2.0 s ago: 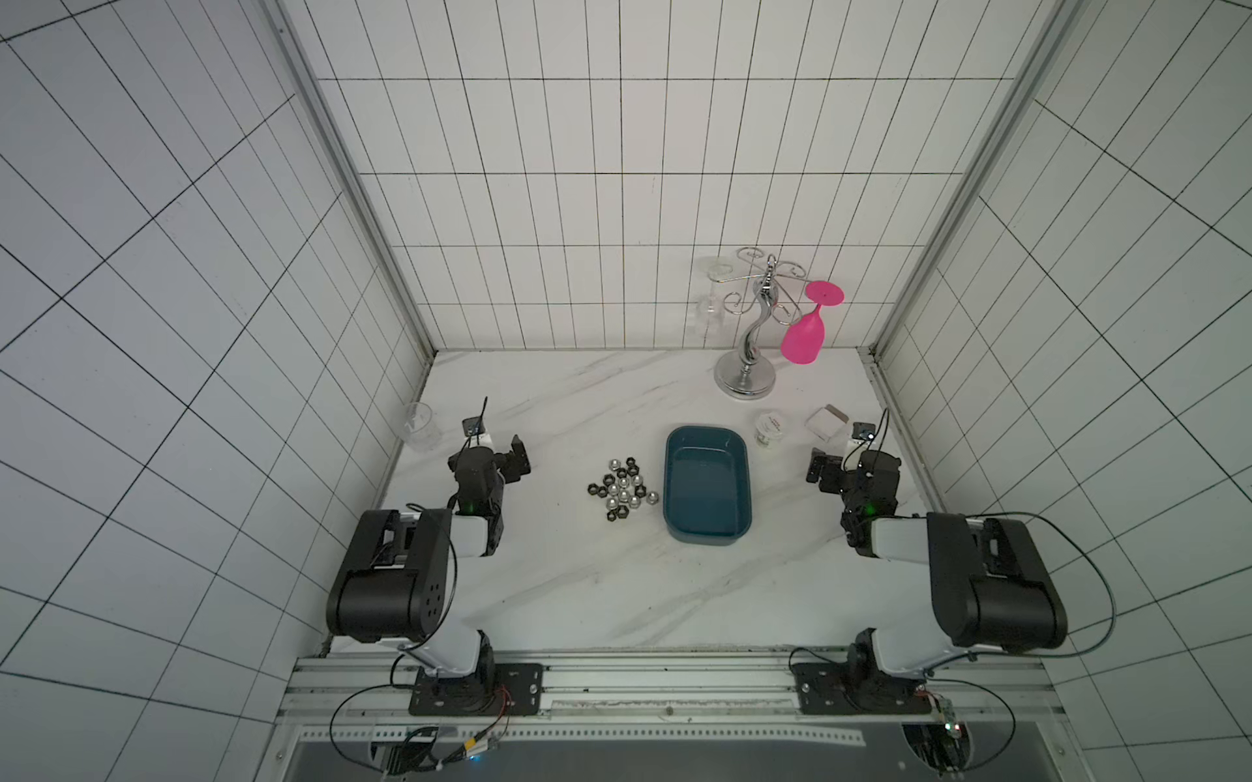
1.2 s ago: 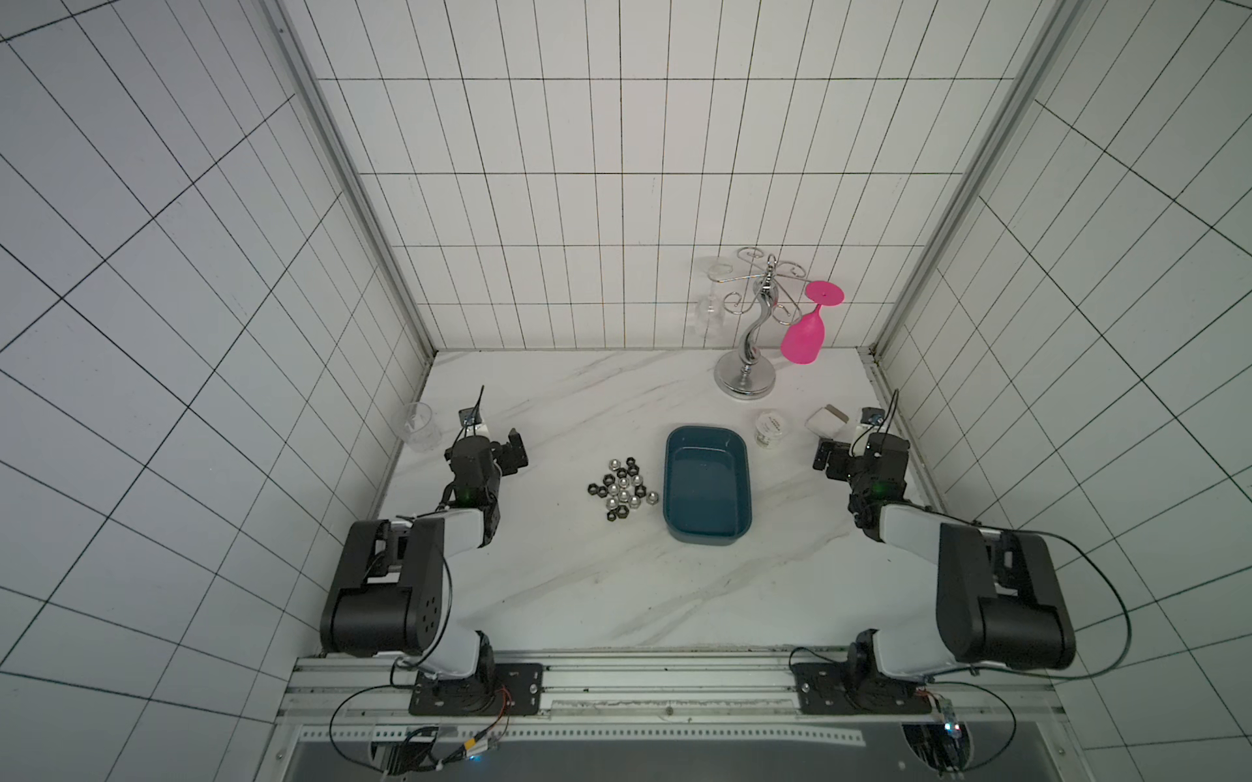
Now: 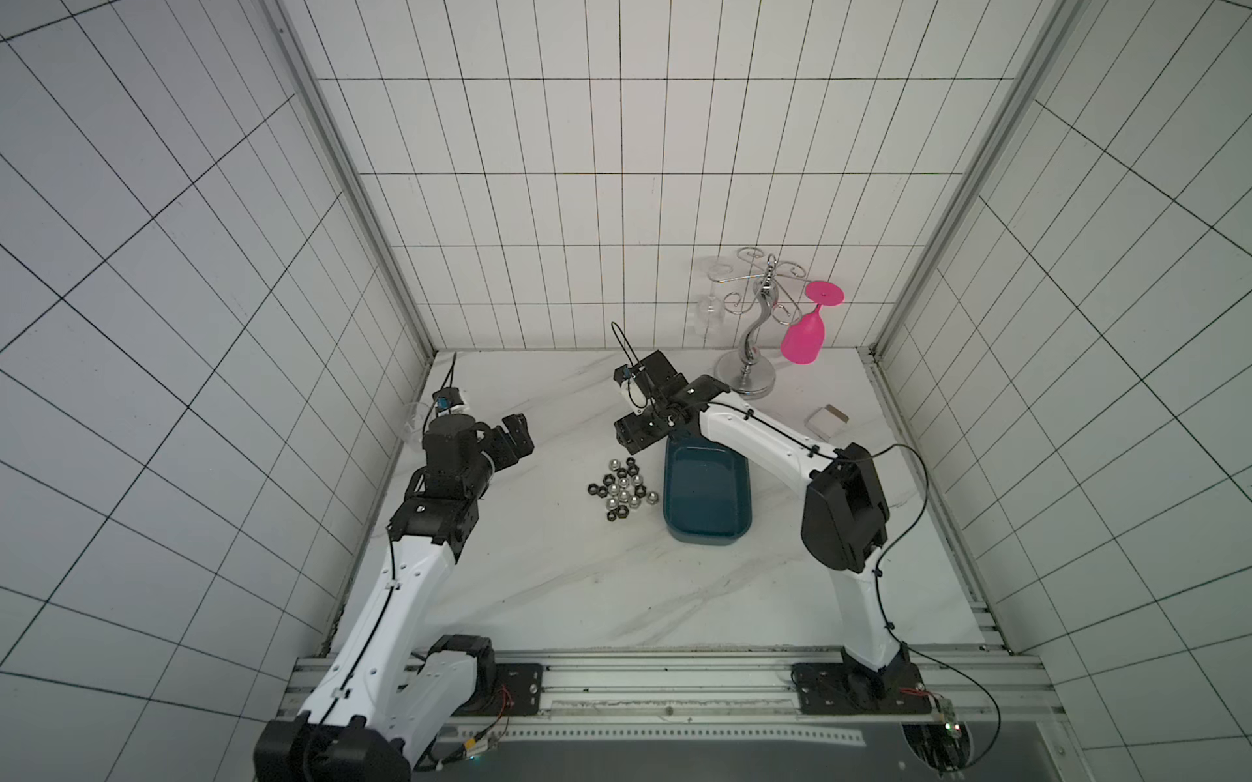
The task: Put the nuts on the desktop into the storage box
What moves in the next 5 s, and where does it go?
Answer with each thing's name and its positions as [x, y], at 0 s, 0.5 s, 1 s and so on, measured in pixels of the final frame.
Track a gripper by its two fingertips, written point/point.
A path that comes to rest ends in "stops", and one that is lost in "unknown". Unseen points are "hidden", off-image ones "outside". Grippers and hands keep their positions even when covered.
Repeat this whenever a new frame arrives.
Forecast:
silver nut: [614, 463] [614, 463] hidden hidden hidden hidden [691, 456] stops
robot's left gripper: [476, 438]/[522, 418] [482, 453]/[526, 432] [478, 457]/[521, 435] [477, 459]/[520, 437] [496, 442]/[539, 423] [521, 443]/[562, 425] [519, 443]/[562, 425] [515, 442]/[558, 425] [505, 445]/[549, 426] stops
robot's right gripper: [620, 440]/[648, 424] [594, 453]/[614, 438] [602, 471]/[618, 459] [607, 465]/[615, 459] [656, 402]/[666, 399] [699, 450]/[708, 447] [687, 451]/[697, 449] [680, 454]/[697, 449] [637, 410]/[657, 402] [616, 455]/[634, 446] [622, 465]/[639, 456]

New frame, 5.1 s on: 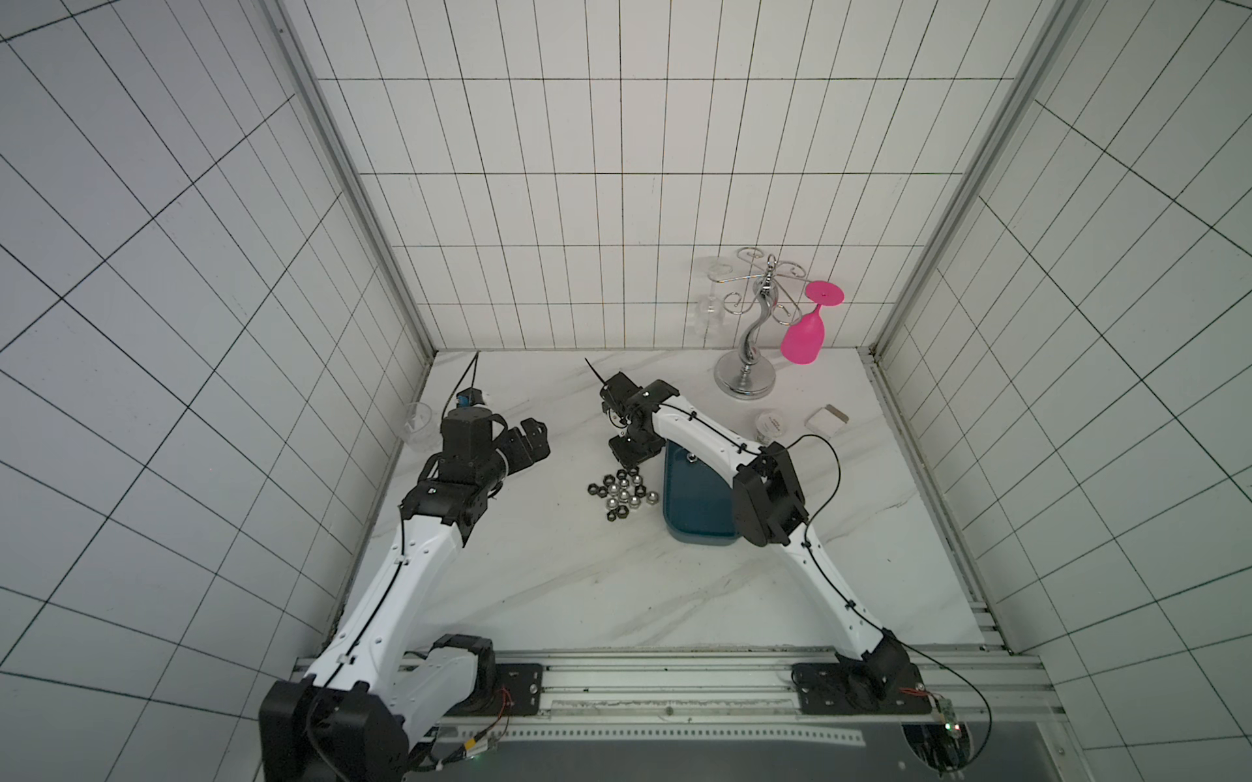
robot's left gripper: [500, 447]/[543, 427] [501, 447]/[544, 428] [530, 443]/[572, 429] [536, 445]/[578, 430] [536, 441]/[578, 426] [534, 427]/[577, 413] [500, 441]/[542, 421] [496, 447]/[539, 427] [493, 448]/[536, 427] [493, 450]/[536, 429] [524, 447]/[566, 431]
robot's right gripper: [623, 466]/[638, 458] [624, 453]/[630, 450] [692, 424]/[700, 423] [706, 468]/[715, 466] [697, 468]/[715, 464] [657, 424]/[677, 417] [631, 460]/[650, 451] [629, 475]/[647, 465] [630, 477]/[647, 467] [631, 473]/[640, 468] [669, 419]/[679, 416]

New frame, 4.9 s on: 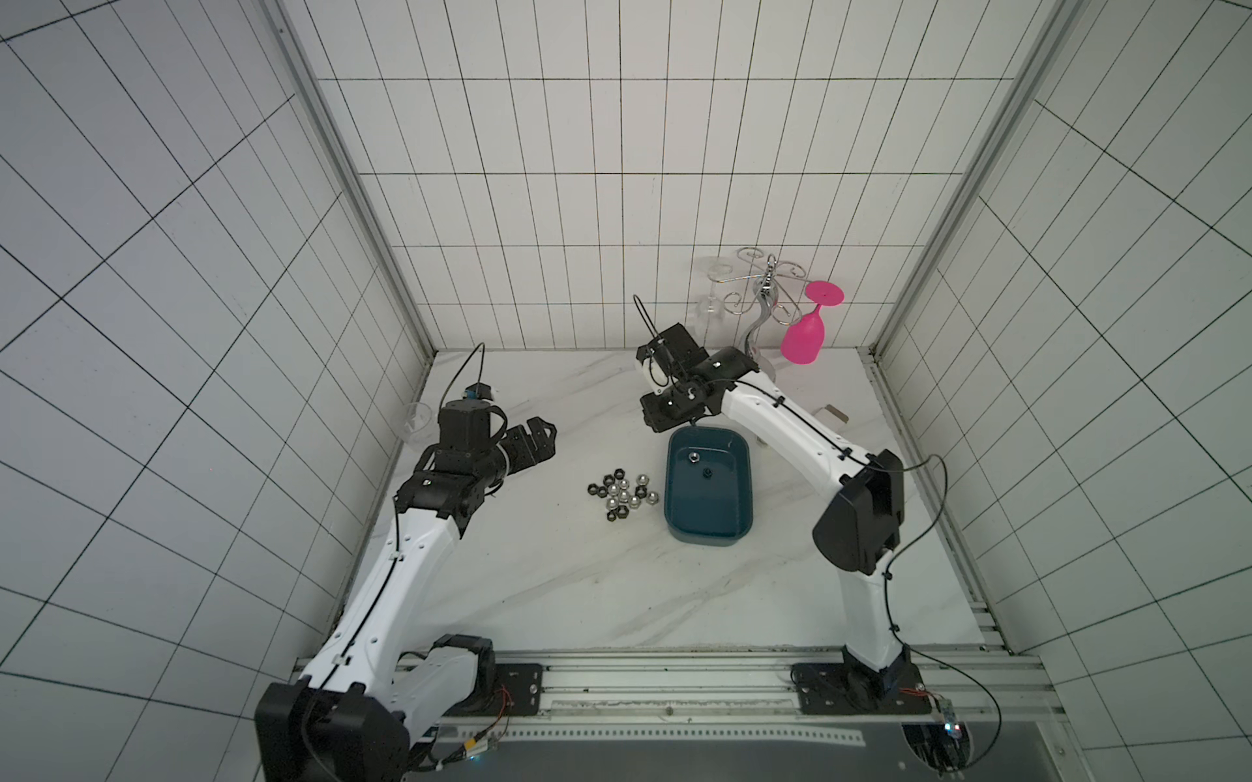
robot's left gripper: [510, 447]/[553, 429] [553, 445]/[594, 431] [555, 440]/[596, 426] [551, 437]/[592, 423] [521, 438]/[564, 419] [499, 457]/[540, 434] [499, 459]/[541, 435] [496, 459]/[538, 436] [496, 459]/[537, 436] [531, 456]/[571, 439] [532, 451]/[572, 434]
robot's right gripper: [647, 421]/[657, 418] [715, 456]/[726, 454] [715, 452]/[724, 451] [711, 456]/[725, 454] [679, 427]/[695, 423] [629, 459]/[646, 452] [635, 478]/[652, 470] [638, 485]/[650, 478] [633, 458]/[643, 454] [708, 444]/[718, 443] [720, 472]/[730, 470]

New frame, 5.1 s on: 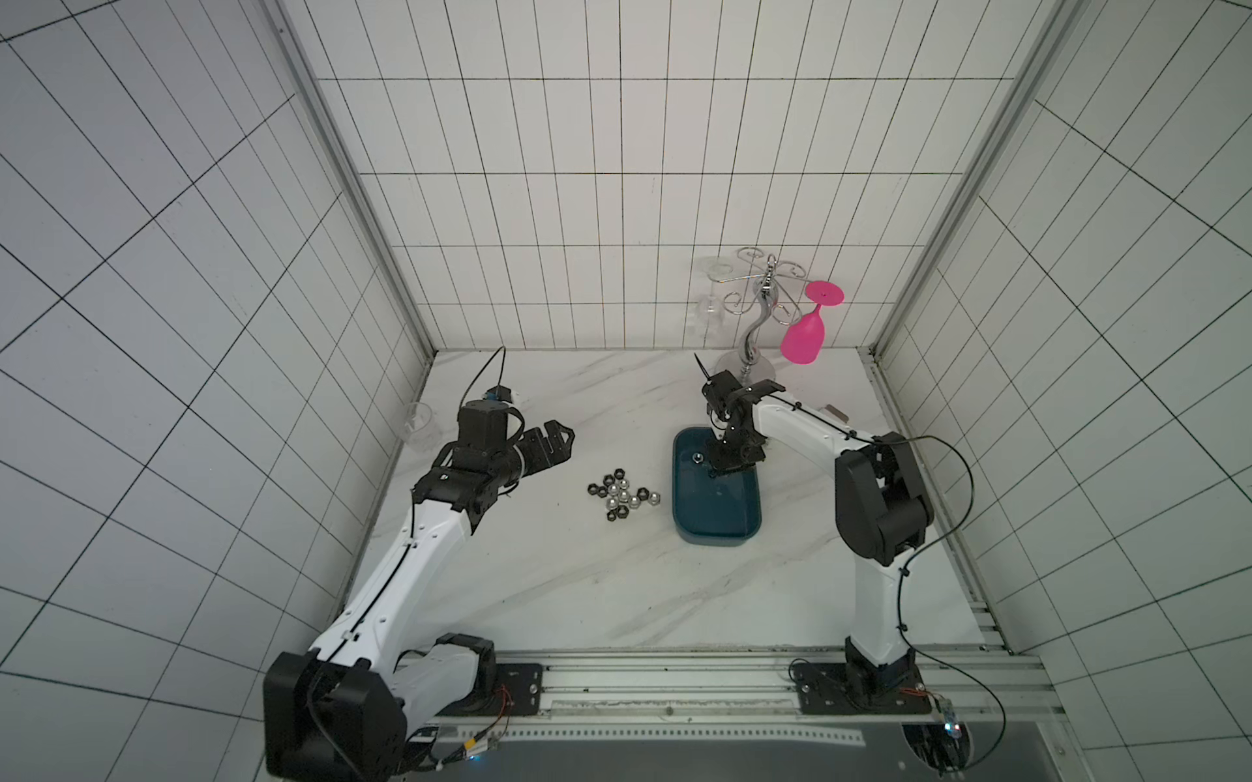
black nut: [618, 473] [618, 473] [618, 473] [618, 473] [618, 473] [618, 473] hidden hidden hidden hidden [689, 465]
robot's left gripper: [532, 451]/[572, 434] [526, 451]/[568, 436] [523, 449]/[566, 434] [496, 451]/[537, 428] [495, 456]/[536, 434] [493, 456]/[535, 435] [491, 458]/[533, 436] [492, 459]/[534, 437] [527, 455]/[568, 438] stops
robot's right gripper: [721, 473]/[731, 471] [722, 478]/[734, 475] [709, 461]/[730, 456] [630, 444]/[651, 436] [613, 456]/[633, 449] [610, 469]/[628, 462] [616, 478]/[630, 472] [622, 472]/[630, 468] [688, 435]/[698, 433] [702, 469]/[711, 468] [688, 466]/[697, 464]

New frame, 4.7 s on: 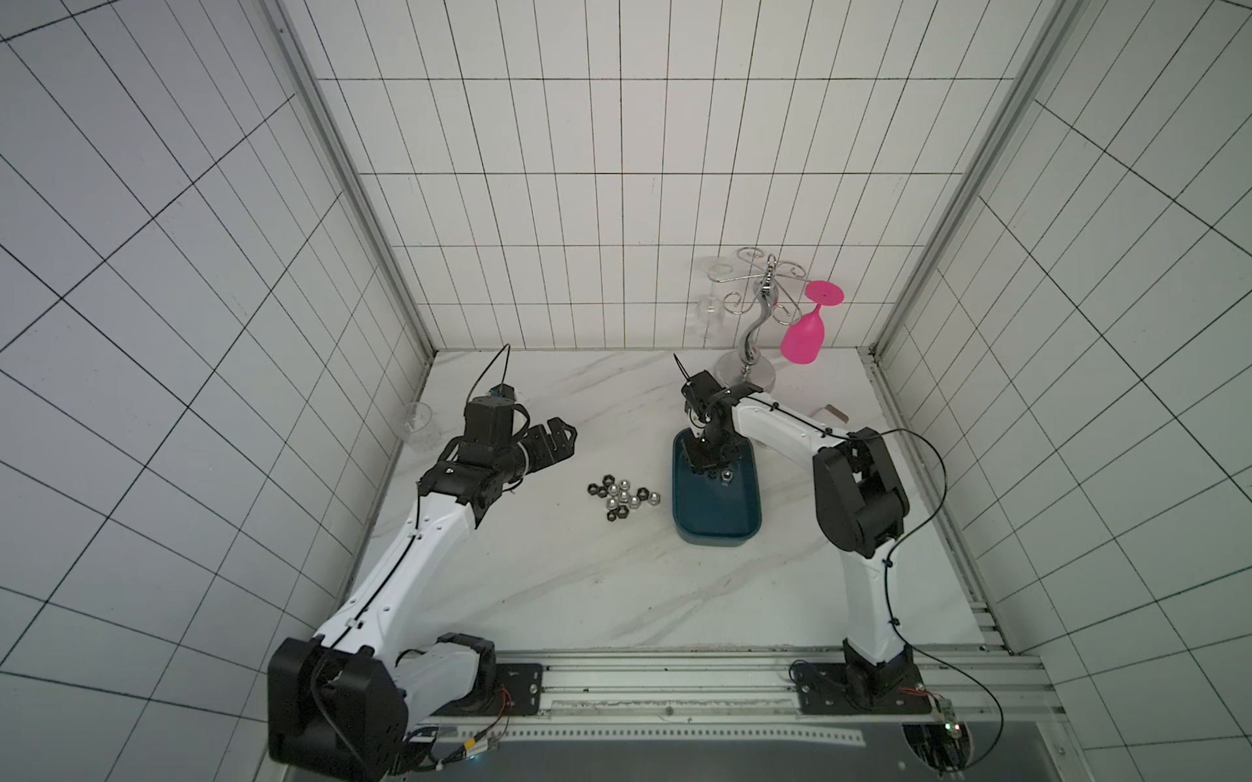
black nut: [608, 479] [608, 479] [608, 479] [608, 479] [608, 479] [608, 479] [608, 479] hidden hidden hidden [698, 475]
robot's left gripper: [535, 450]/[575, 432] [531, 448]/[573, 431] [527, 446]/[569, 430] [484, 448]/[525, 424] [490, 461]/[530, 437] [490, 461]/[529, 436] [489, 460]/[529, 436] [489, 459]/[529, 436] [519, 456]/[559, 436] [564, 460]/[605, 444] [560, 455]/[602, 441]
robot's right gripper: [696, 470]/[705, 469] [685, 466]/[695, 464] [680, 455]/[696, 451] [634, 458]/[652, 449] [597, 465]/[615, 456] [601, 485]/[618, 475] [599, 483]/[615, 475] [607, 483]/[615, 478] [634, 435]/[644, 432] [707, 483]/[717, 481] [696, 482]/[706, 480]

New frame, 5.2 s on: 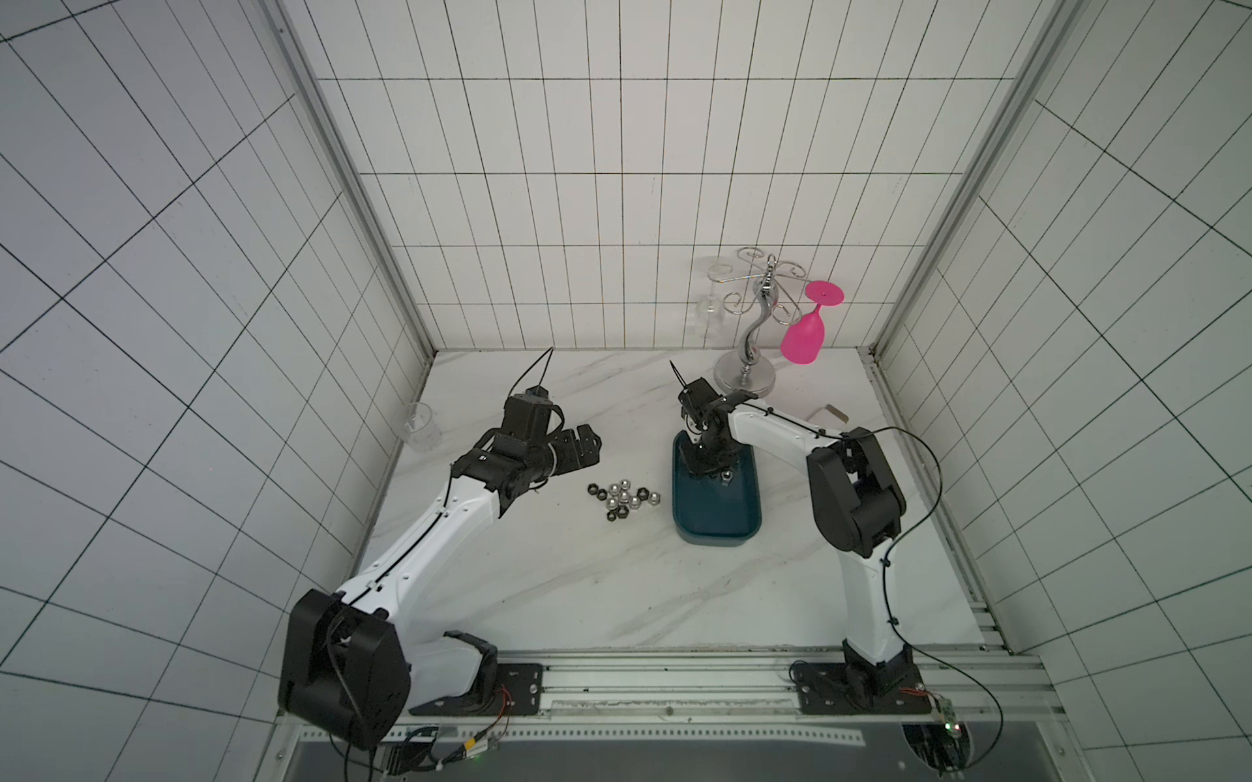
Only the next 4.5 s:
robot's left gripper: [557, 455]/[600, 442] [523, 451]/[565, 431] [480, 467]/[518, 437] [477, 473]/[514, 442] [477, 474]/[515, 443] [477, 474]/[515, 443] [477, 474]/[515, 444] [520, 468]/[557, 444] [555, 470]/[593, 450] [552, 460]/[591, 440]
robot's right gripper: [692, 475]/[706, 472] [682, 443]/[702, 438] [591, 482]/[610, 466] [580, 501]/[597, 483] [588, 502]/[602, 487] [583, 499]/[598, 484] [589, 490]/[596, 484] [643, 432]/[652, 429] [717, 494]/[726, 493] [709, 480]/[720, 479]

